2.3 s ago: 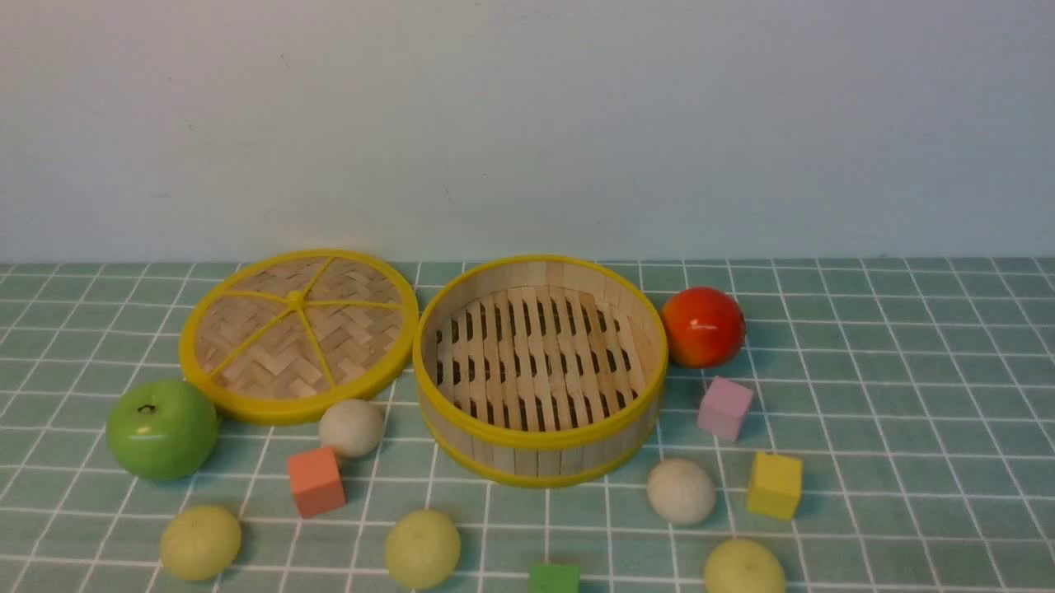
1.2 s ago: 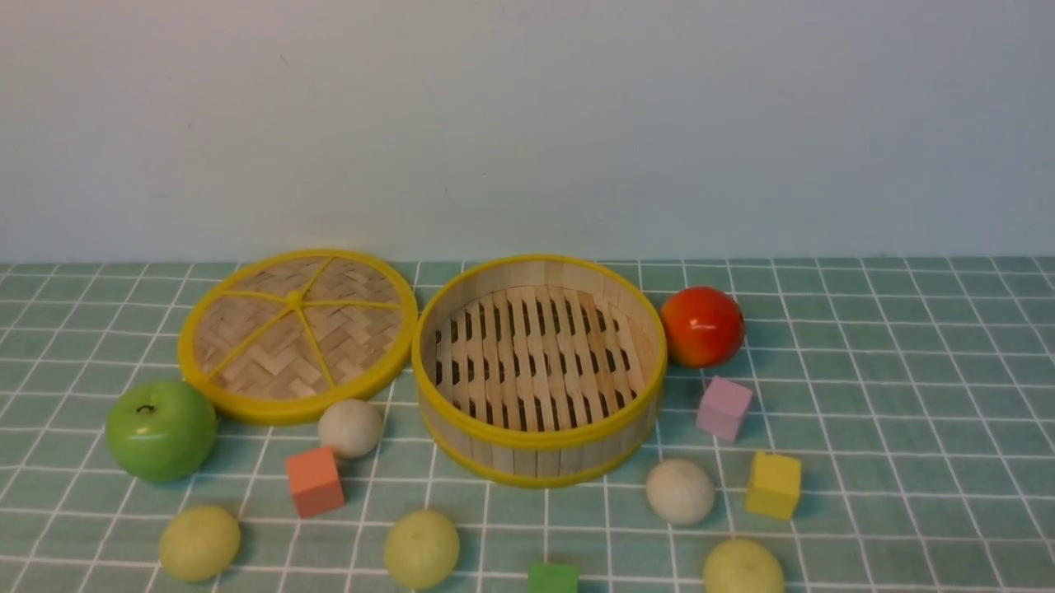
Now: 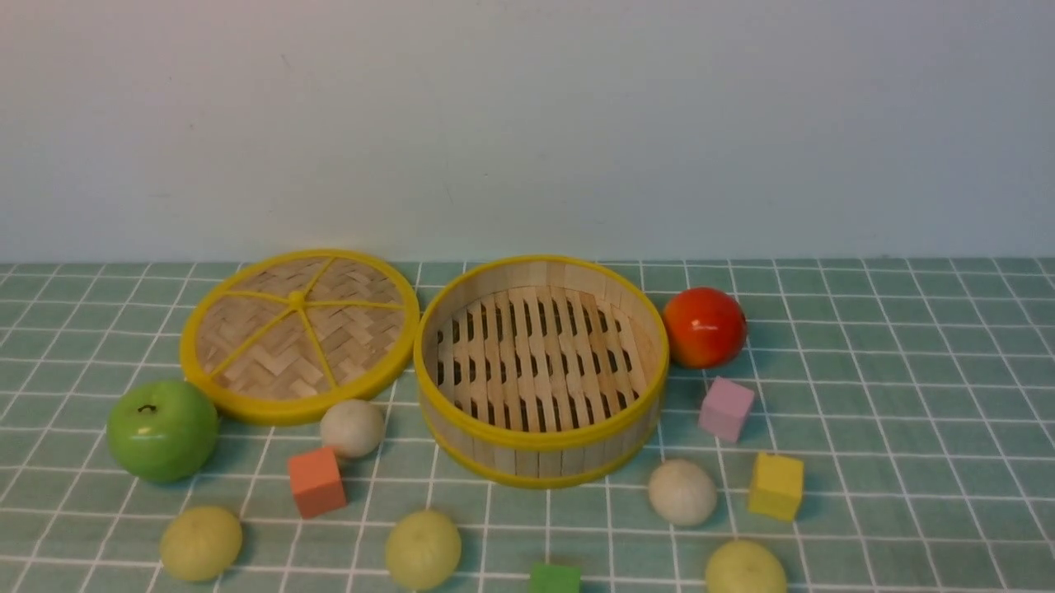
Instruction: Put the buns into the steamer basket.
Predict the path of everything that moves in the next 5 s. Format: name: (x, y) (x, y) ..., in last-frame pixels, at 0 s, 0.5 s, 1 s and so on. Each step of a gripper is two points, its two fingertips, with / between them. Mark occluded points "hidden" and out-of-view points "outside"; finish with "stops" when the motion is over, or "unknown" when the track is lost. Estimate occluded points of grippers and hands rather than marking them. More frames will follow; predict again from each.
yellow-green bun: (201, 542) (201, 542) (201, 542) (201, 542) (201, 544) (219, 513) (298, 420) (447, 346) (471, 367) stops
robot's left gripper: outside outside/(33, 380) (159, 513)/(194, 491) (158, 530)/(197, 518) (168, 512)/(206, 503) (188, 527)/(209, 522) (278, 366)/(278, 366) (469, 327)/(470, 327) (434, 349)/(478, 340) (271, 316)/(332, 313) (292, 385)/(344, 382)

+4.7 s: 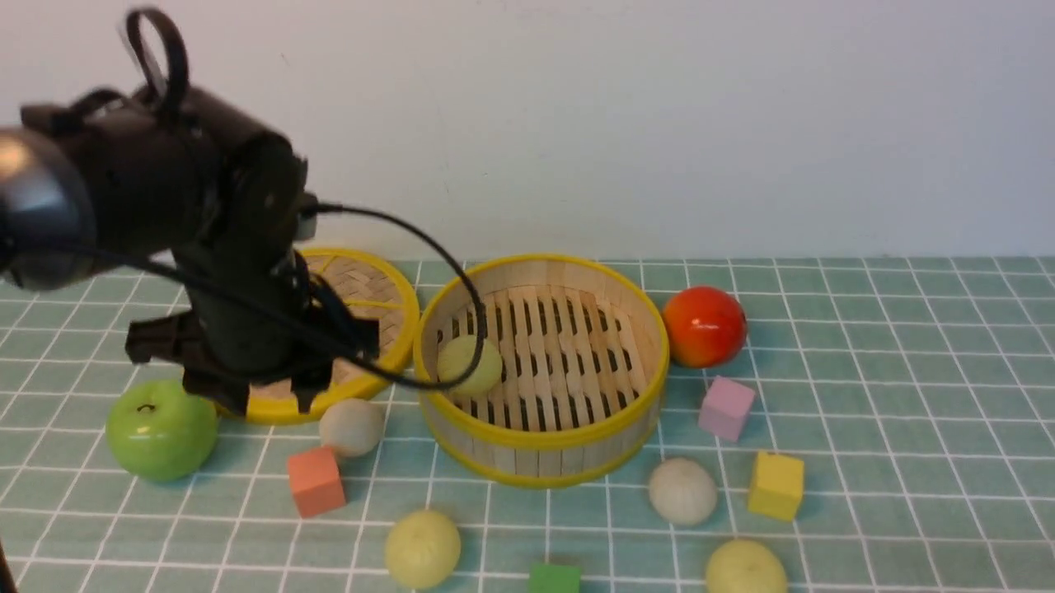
white bun: (351, 428) (351, 428) (351, 428) (350, 428) (347, 369) (398, 323) (488, 312) (527, 315) stops
yellow-green bun: (424, 549) (424, 549) (424, 549) (424, 549) (424, 549) (424, 549) (424, 549) (424, 549) (424, 549) (424, 550) (439, 532)
robot's left gripper: (247, 395)/(304, 393) (299, 406)/(350, 404) (325, 403)/(372, 404) (339, 407)/(354, 407) (341, 399)/(342, 399) (436, 222)/(437, 222) (532, 287)/(535, 286) (467, 283)/(525, 284) (370, 310)/(439, 310) (395, 499)/(432, 501) (401, 547)/(435, 549)

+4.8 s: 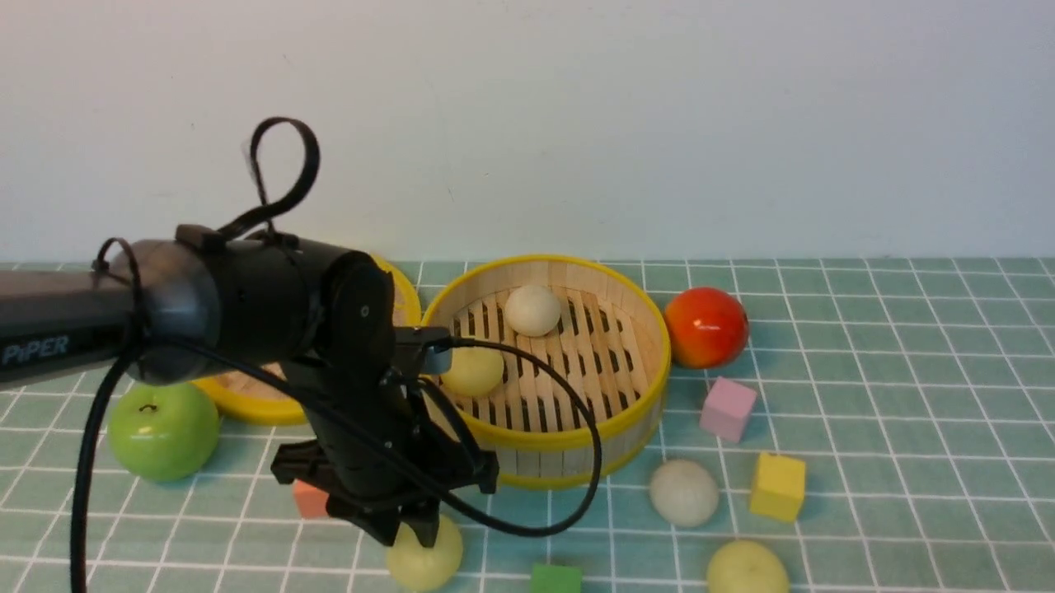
yellow-green bun: (424, 552) (462, 502) (500, 453) (537, 404) stops
robot's left gripper: (398, 530)/(434, 532) (417, 543)/(425, 543) (486, 347)/(487, 347) (539, 393)/(541, 393) (520, 396)/(559, 391) (419, 234)/(487, 229) outside outside outside outside outside

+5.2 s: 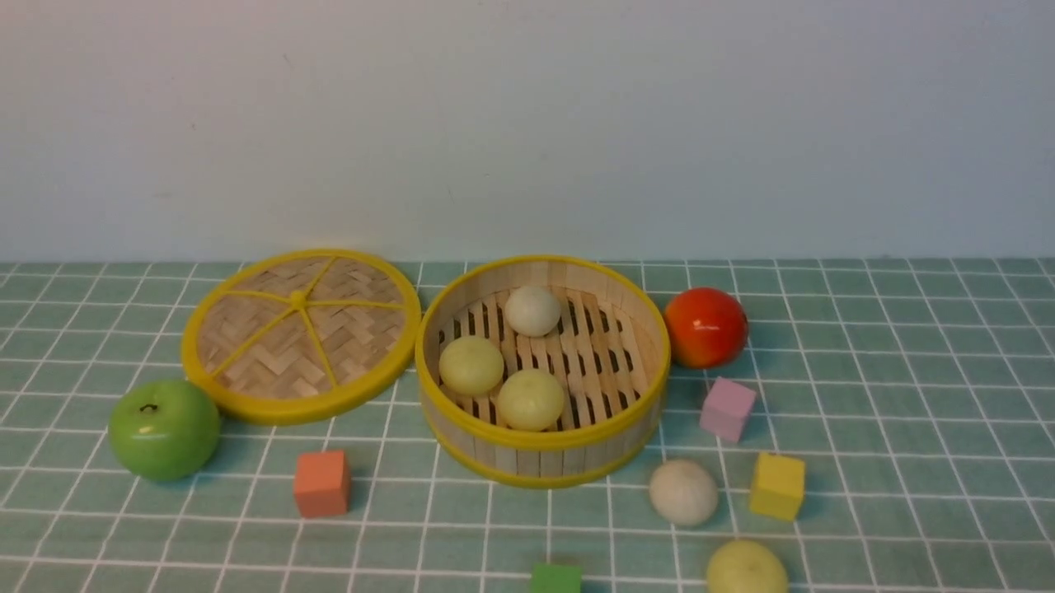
yellow-green bun: (745, 577) (745, 577) (745, 577) (745, 577) (745, 577) (745, 577) (750, 567) (651, 408) (605, 381) stops
robot's right gripper: outside outside outside outside (861, 490)/(893, 486) (730, 537)/(762, 530) (749, 566)/(755, 564) (640, 315)/(642, 314) (594, 361)/(624, 357) (667, 472)/(704, 465) (668, 486)/(687, 482)

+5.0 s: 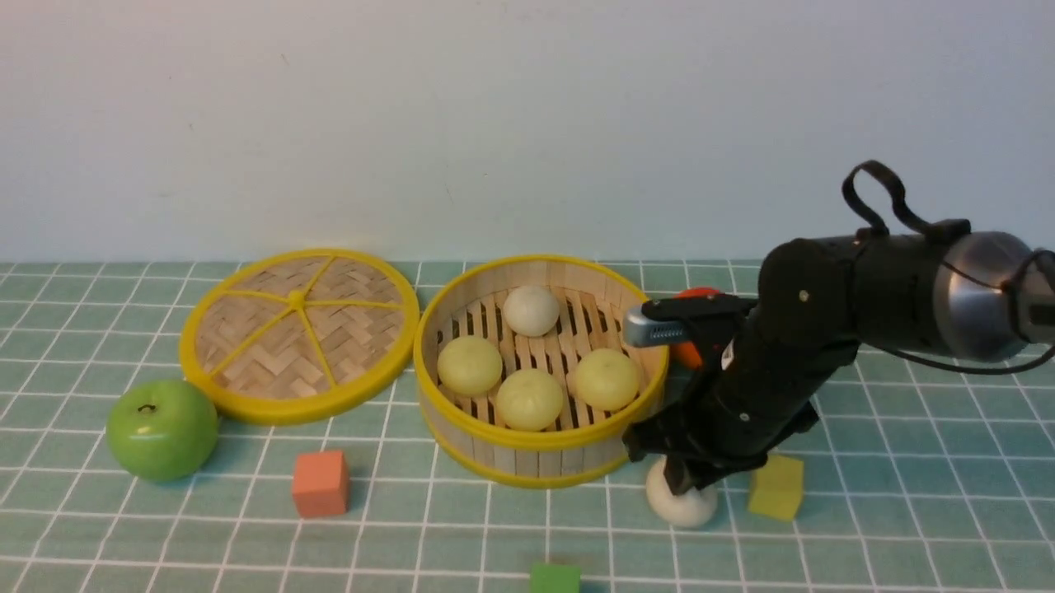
white bun: (681, 491) (603, 307) (585, 289) (583, 311) (580, 334) stops
robot's right gripper: (668, 486)/(687, 482) (617, 232)/(620, 231) (594, 319)/(611, 315) (674, 223)/(723, 213) (913, 403)/(913, 403) outside outside outside stops

